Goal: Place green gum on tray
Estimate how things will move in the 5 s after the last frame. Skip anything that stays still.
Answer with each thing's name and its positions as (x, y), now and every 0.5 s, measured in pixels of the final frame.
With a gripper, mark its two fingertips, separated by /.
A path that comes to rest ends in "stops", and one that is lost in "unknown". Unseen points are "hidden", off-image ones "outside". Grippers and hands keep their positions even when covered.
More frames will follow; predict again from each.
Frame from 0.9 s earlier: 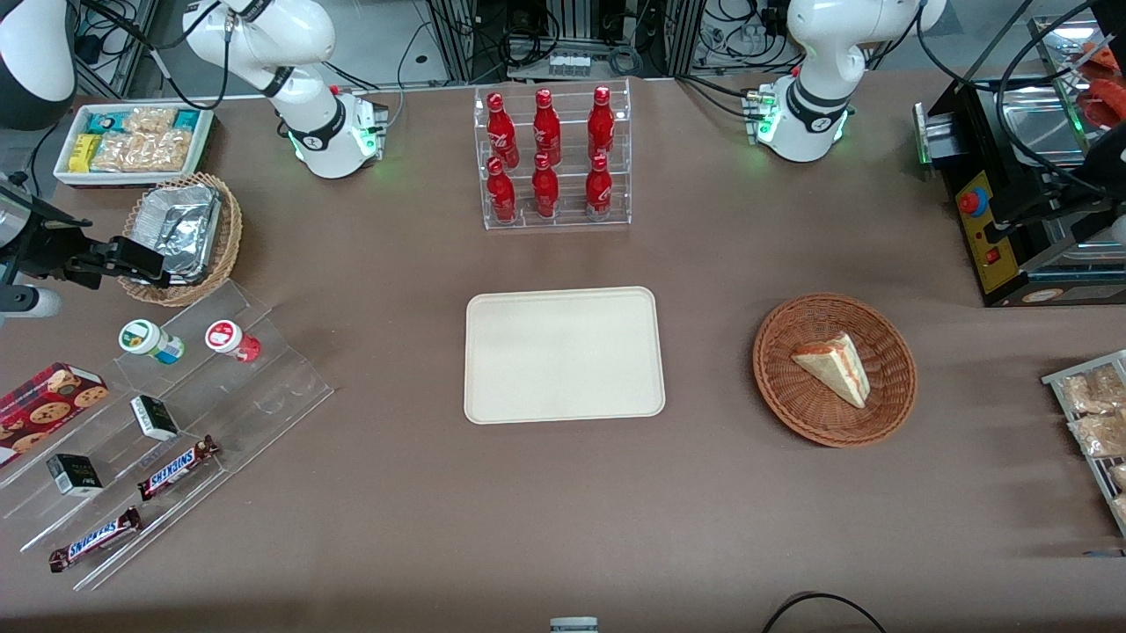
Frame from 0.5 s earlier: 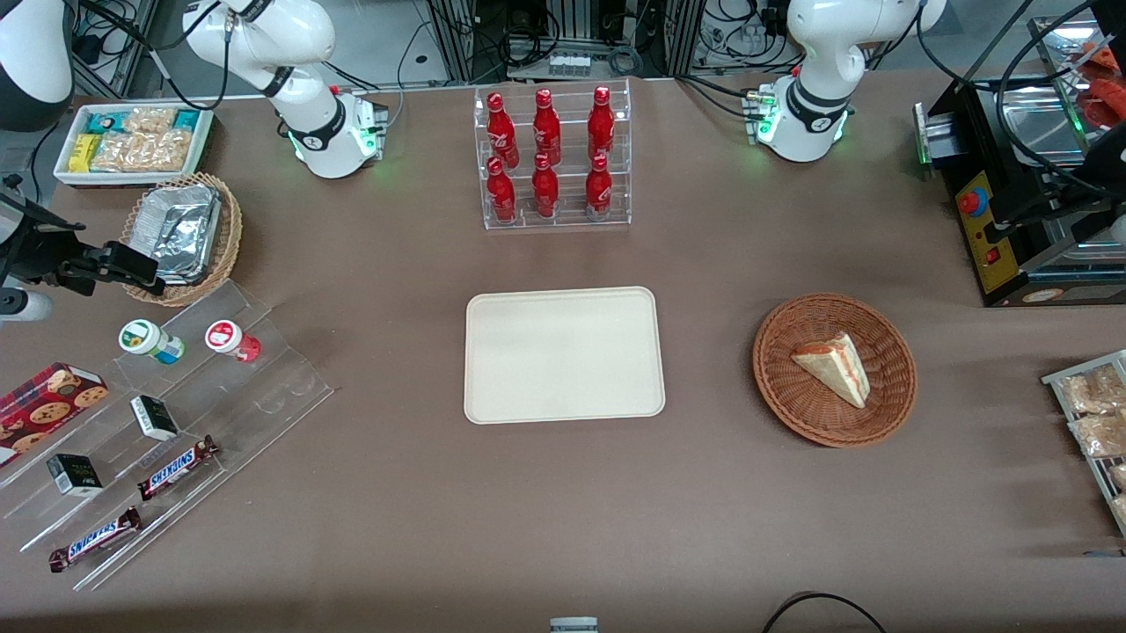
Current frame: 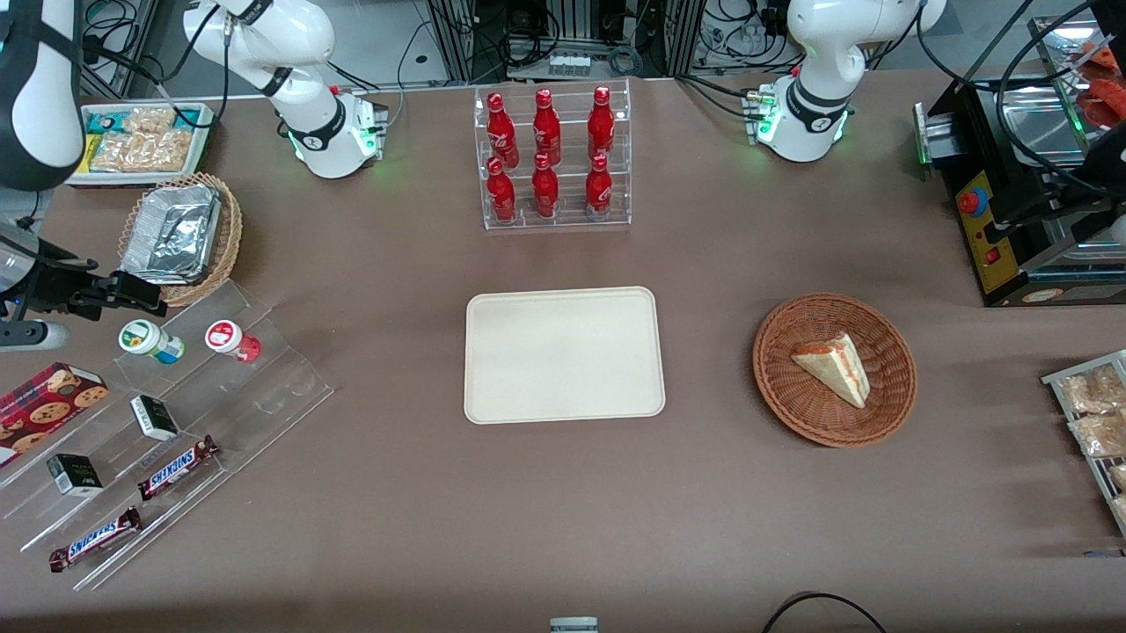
green gum canister: (151, 341) (151, 341) (151, 341) (151, 341) (151, 342) (151, 343) (147, 345) (164, 342) (273, 331) hidden hidden
gripper: (102, 315)/(163, 312) (90, 338)/(148, 319) (99, 346)/(154, 320) (108, 350)/(162, 325) (111, 354)/(164, 329) (113, 356)/(164, 332) (124, 356)/(156, 341) (120, 355)/(155, 336) (242, 340)/(278, 323) (396, 324)/(430, 315) (493, 334)/(524, 331)

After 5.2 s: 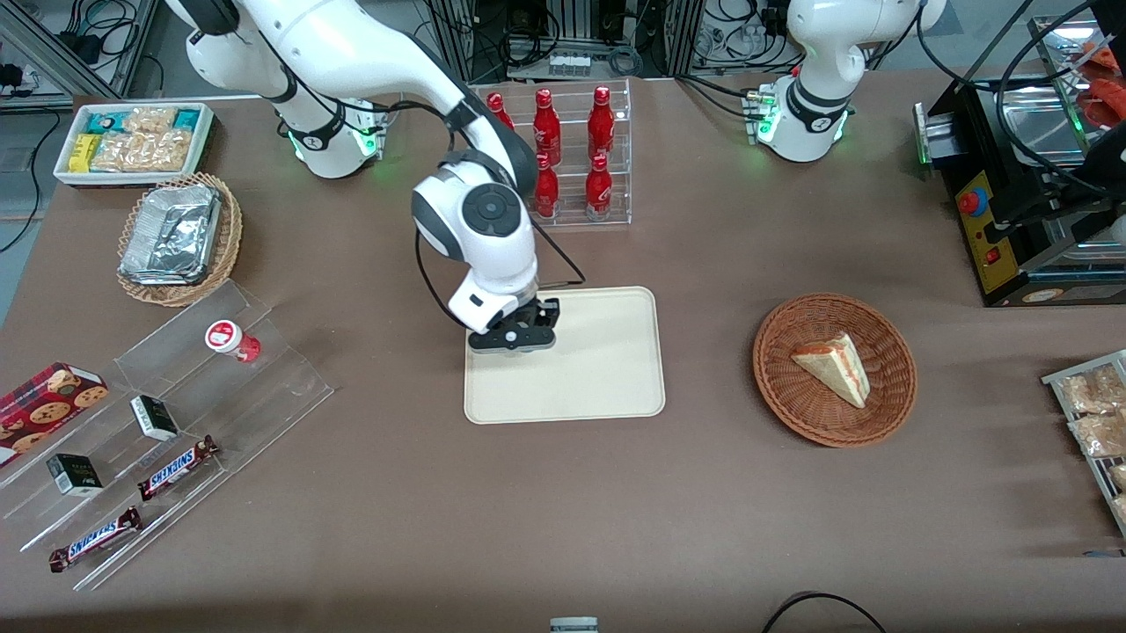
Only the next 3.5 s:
gripper: (505, 336)/(536, 334) (523, 345)/(553, 345) (538, 341)/(567, 341) (513, 357)/(562, 358) (384, 356)/(442, 358) (251, 329)/(313, 329) (145, 310)/(209, 313) (92, 295)/(157, 298)

